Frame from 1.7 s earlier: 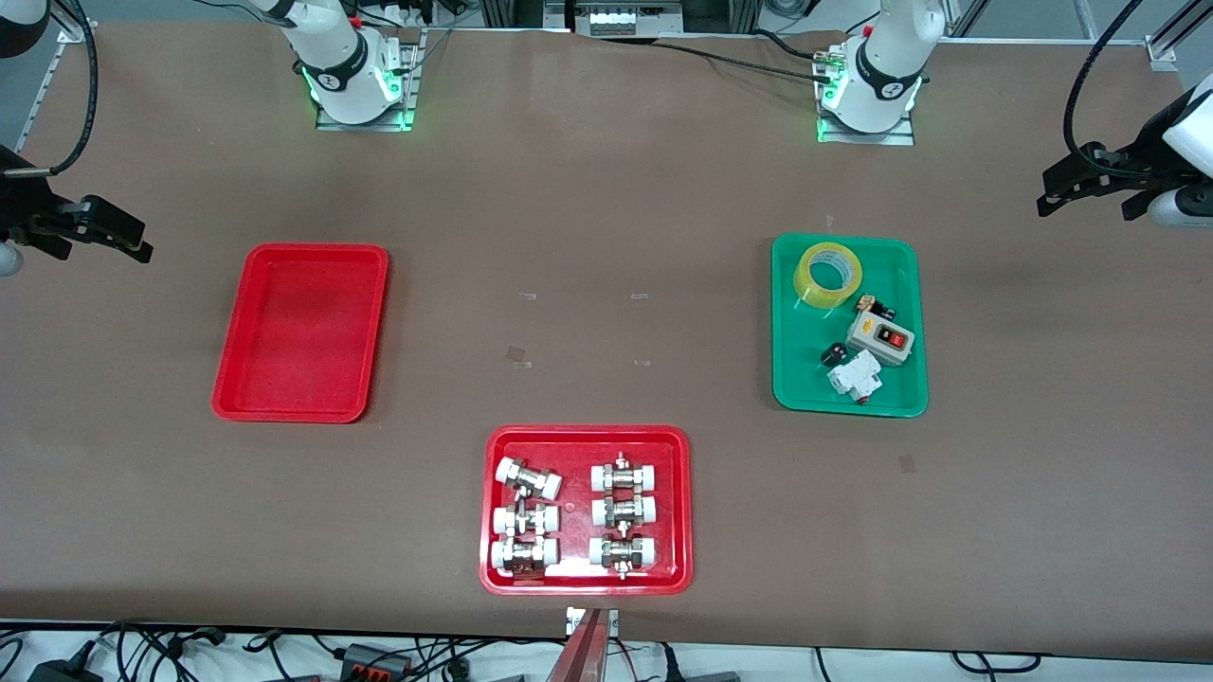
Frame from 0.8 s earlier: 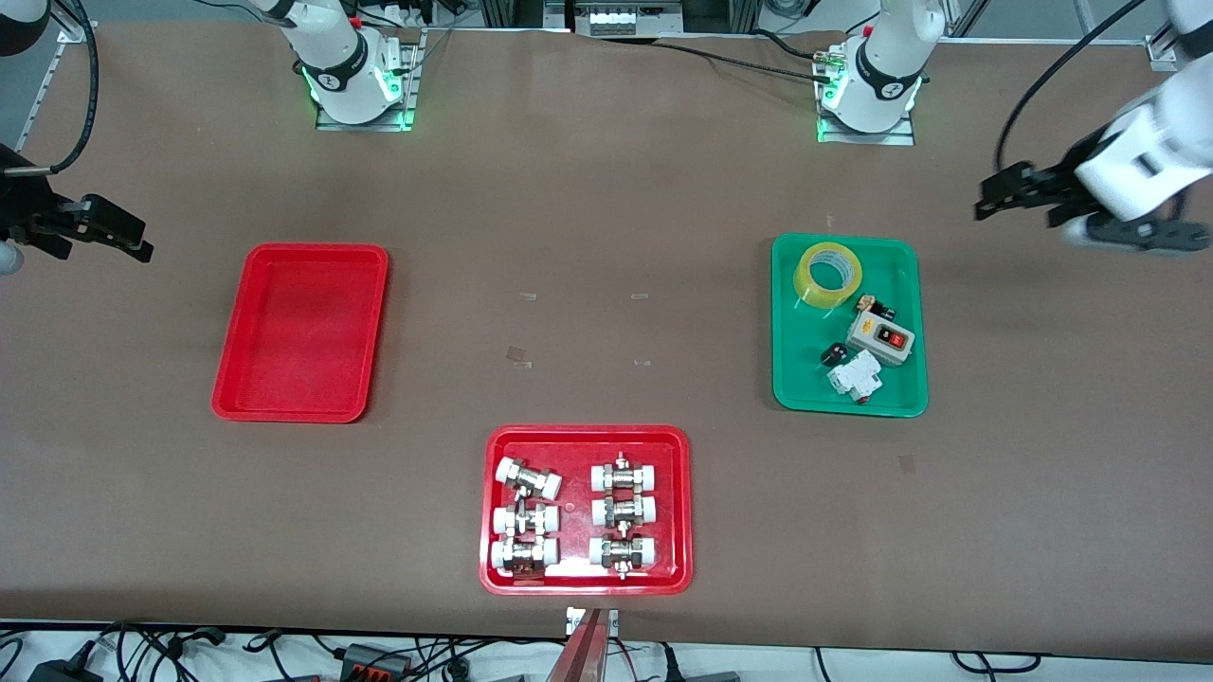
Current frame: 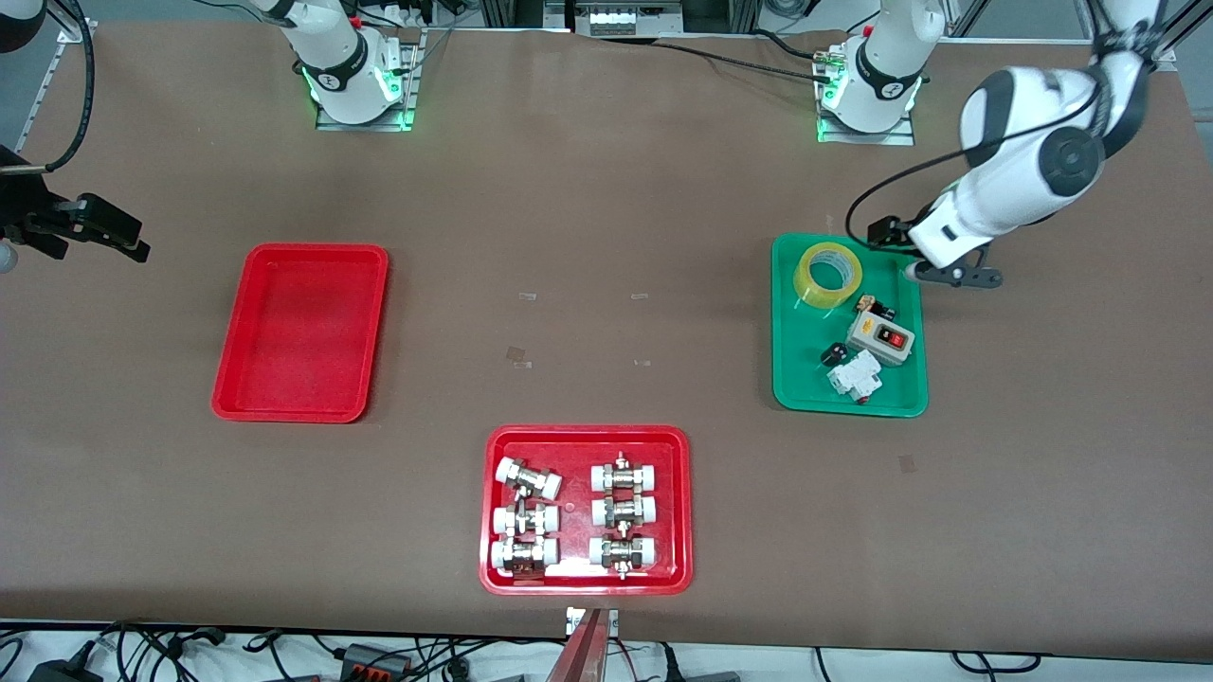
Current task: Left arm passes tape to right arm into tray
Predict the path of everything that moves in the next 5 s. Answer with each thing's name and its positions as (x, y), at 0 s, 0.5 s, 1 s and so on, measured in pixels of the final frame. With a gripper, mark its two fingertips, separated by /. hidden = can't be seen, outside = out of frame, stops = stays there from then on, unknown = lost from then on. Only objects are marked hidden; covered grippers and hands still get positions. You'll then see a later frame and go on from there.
yellow tape roll: (828, 275) (828, 275) (825, 275) (820, 275) (802, 272) (714, 253) (614, 231) (537, 215) (506, 206) (497, 203) (493, 203)
robot's left gripper: (873, 246)/(925, 252) (836, 267)/(881, 271) (845, 269)/(862, 270) (844, 271)/(855, 271) (838, 268)/(851, 269) (740, 245)/(752, 247) (638, 225)/(650, 227) (567, 210)/(578, 213) (530, 200)/(541, 203) (527, 198)/(538, 202) (520, 198)/(531, 201)
robot's right gripper: (66, 252)/(141, 255) (66, 252)/(141, 255) (66, 252)/(141, 255) (66, 251)/(142, 255) (67, 250)/(143, 254) (68, 250)/(143, 254) (94, 257)/(168, 258) (204, 273)/(265, 264) (277, 284)/(324, 260) (360, 256)/(406, 214) (414, 233)/(462, 191)

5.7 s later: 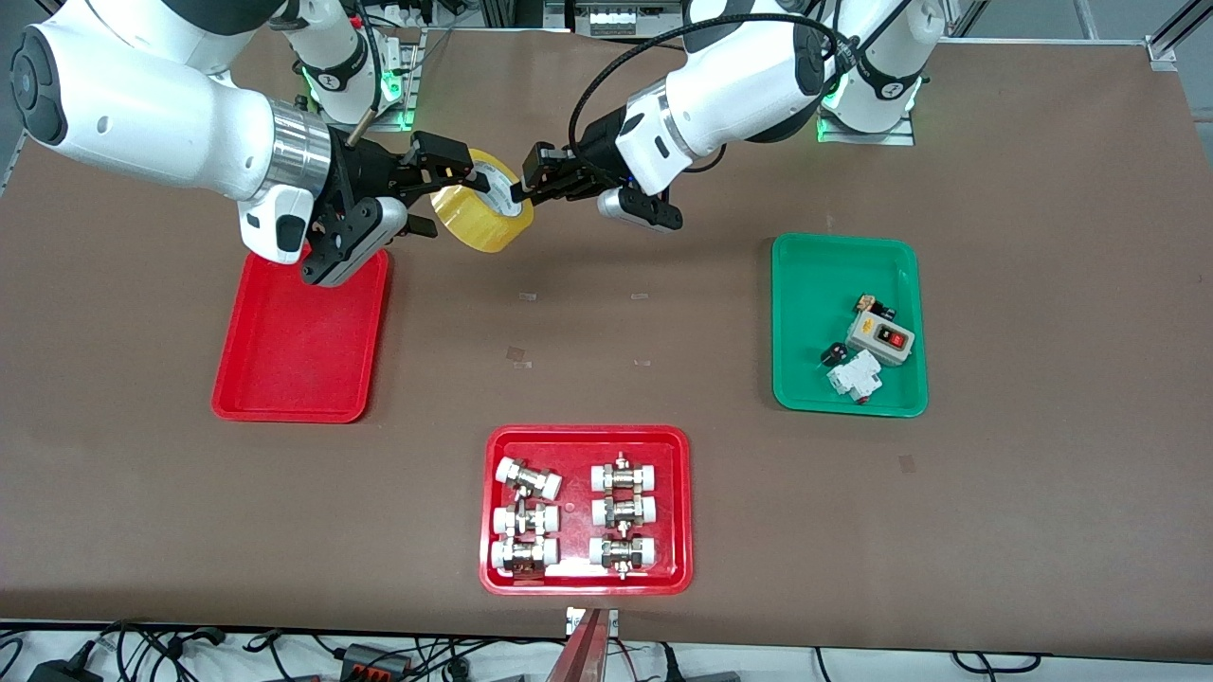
yellow tape roll: (483, 203) (483, 203) (482, 203) (481, 203) (440, 230) (371, 268) (295, 307) (287, 317) (286, 326) (292, 332) (299, 336)
robot's left gripper: (512, 196)/(524, 199) (512, 196)/(524, 199) (512, 197)/(524, 201) (504, 193)/(530, 202) (555, 228)/(599, 236) (728, 277)/(782, 277) (819, 293)/(880, 286) (893, 294)/(958, 293) (970, 259)/(1042, 263) (1032, 205)/(1112, 214) (1068, 242)/(1156, 249)
robot's right gripper: (436, 229)/(485, 187) (444, 232)/(488, 196) (457, 226)/(485, 203) (457, 227)/(485, 205) (440, 237)/(467, 217) (332, 297)/(353, 291) (271, 322)/(283, 322) (261, 332)/(269, 329) (274, 344)/(276, 338) (278, 347)/(279, 338) (287, 352)/(288, 342)

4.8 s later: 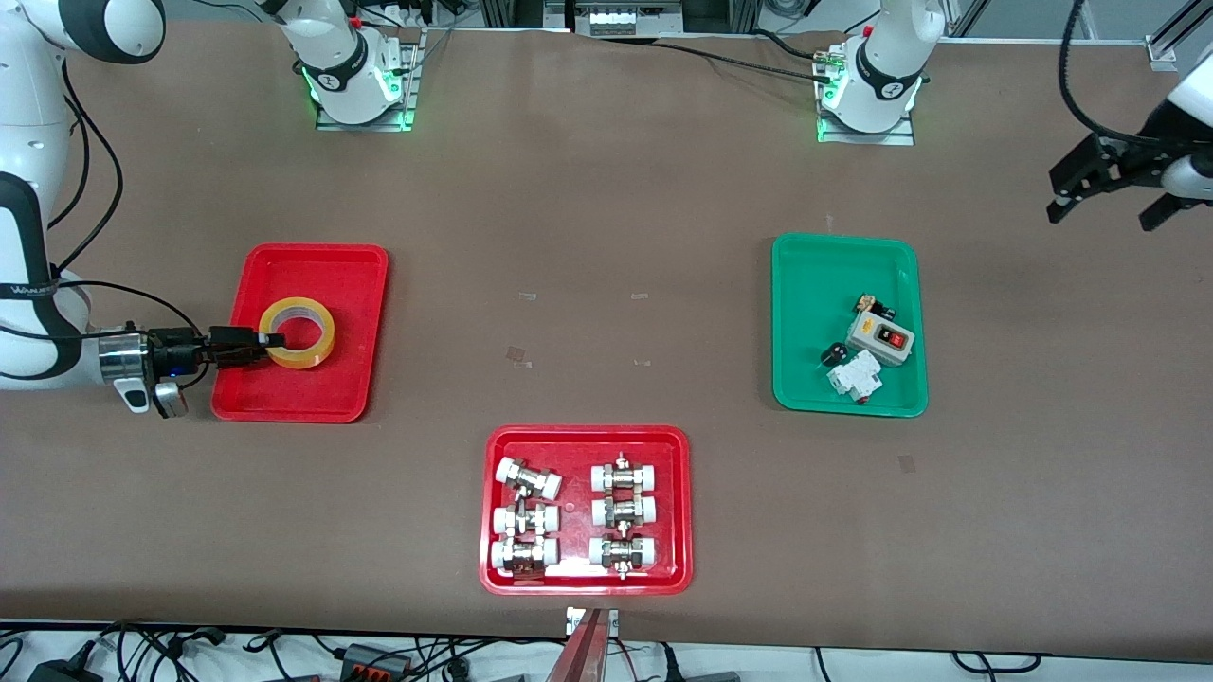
robot's left gripper: (1054, 217)/(1140, 225) (1065, 258)/(1152, 264) (1055, 252)/(1141, 257) (1055, 252)/(1141, 257) (1046, 245)/(1130, 249) (1048, 244)/(1132, 248) stops
robot's right gripper: (283, 349)/(285, 340) (281, 359)/(282, 343) (259, 374)/(265, 354) (199, 394)/(220, 366) (172, 406)/(215, 389) (188, 379)/(246, 381) (86, 355)/(156, 360) (19, 315)/(100, 323) (45, 281)/(124, 286) (62, 264)/(139, 269) (64, 262)/(140, 267)

